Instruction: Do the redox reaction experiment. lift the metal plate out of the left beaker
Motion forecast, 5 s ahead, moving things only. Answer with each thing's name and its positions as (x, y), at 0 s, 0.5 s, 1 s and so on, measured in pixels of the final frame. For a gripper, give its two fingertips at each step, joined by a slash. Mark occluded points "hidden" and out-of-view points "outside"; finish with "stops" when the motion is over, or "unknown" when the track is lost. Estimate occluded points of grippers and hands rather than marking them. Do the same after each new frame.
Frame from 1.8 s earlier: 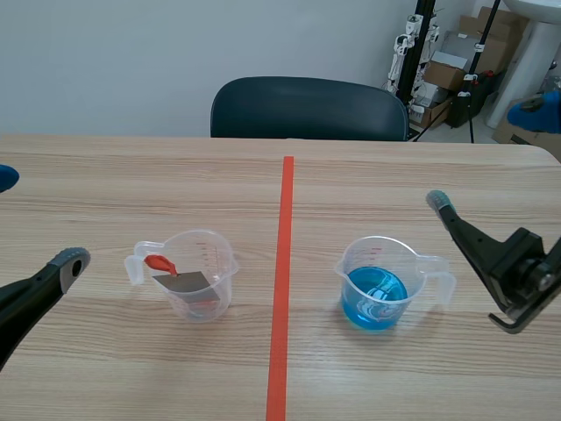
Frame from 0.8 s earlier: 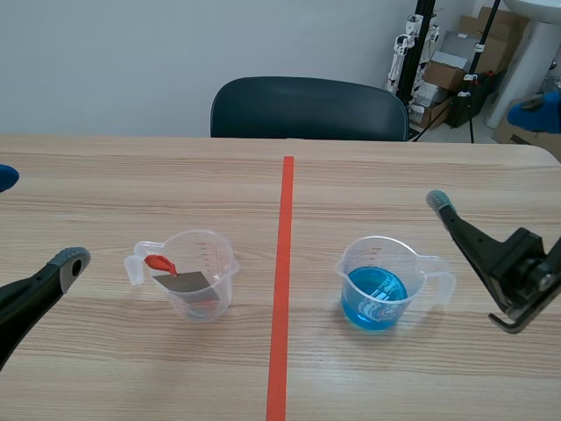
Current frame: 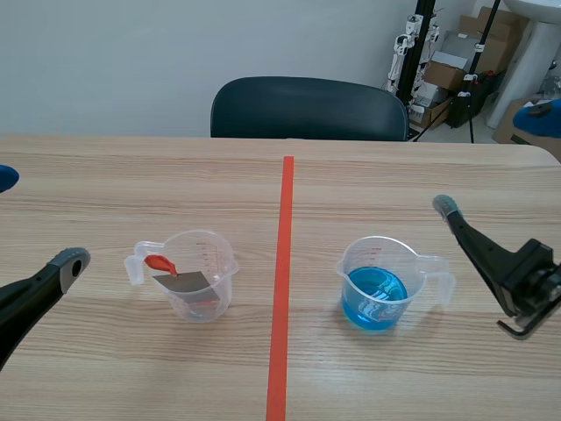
robot's left gripper: outside/(63, 237) outside/(68, 251) outside/(27, 276) outside outside outside outside outside outside outside outside
robot's right gripper: (451, 197)/(527, 119) (464, 229)/(516, 148) (480, 225)/(511, 129) (486, 265)/(499, 168) (467, 285)/(465, 191) (431, 296)/(422, 204) (394, 286)/(386, 199) (346, 290)/(336, 204) (315, 299)/(309, 217) (295, 303)/(290, 219) (267, 300)/(264, 216)

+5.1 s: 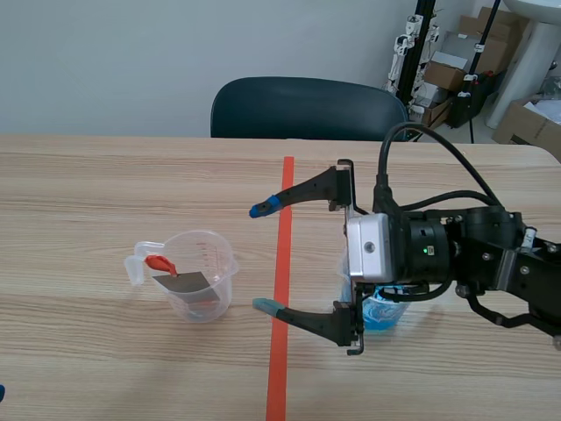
robot's right gripper: (261, 298)/(259, 215) (238, 305)/(236, 225) (217, 312)/(213, 237) (211, 307)/(208, 244) (211, 292)/(209, 244) (210, 275)/(210, 261) (205, 268)/(205, 267) (204, 267)/(204, 266) (203, 259)/(203, 259) (206, 291)/(205, 230) (193, 291)/(194, 230)

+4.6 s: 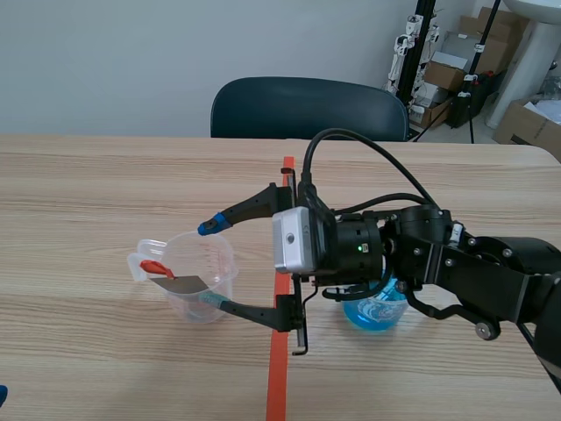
metal plate with red loop: (184, 286) (183, 284) (182, 282) (180, 278) (182, 268) (189, 247) (190, 222) (186, 210) (182, 197) (178, 181) (174, 160)
robot's right gripper: (208, 292)/(207, 230) (185, 296)/(185, 233) (180, 284)/(179, 249) (180, 268)/(180, 265) (177, 259)/(177, 257) (191, 217)/(191, 215) (195, 172)/(196, 170) (201, 165)/(202, 164) (186, 163)/(187, 162) (176, 131)/(177, 130) (156, 100)/(158, 99)

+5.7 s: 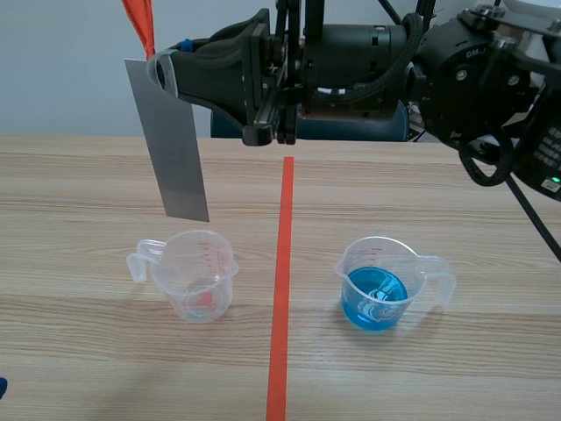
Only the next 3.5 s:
metal plate with red loop: (168, 130) (155, 132) stops
robot's right gripper: (163, 65)/(164, 64) (145, 67)/(146, 66) stops

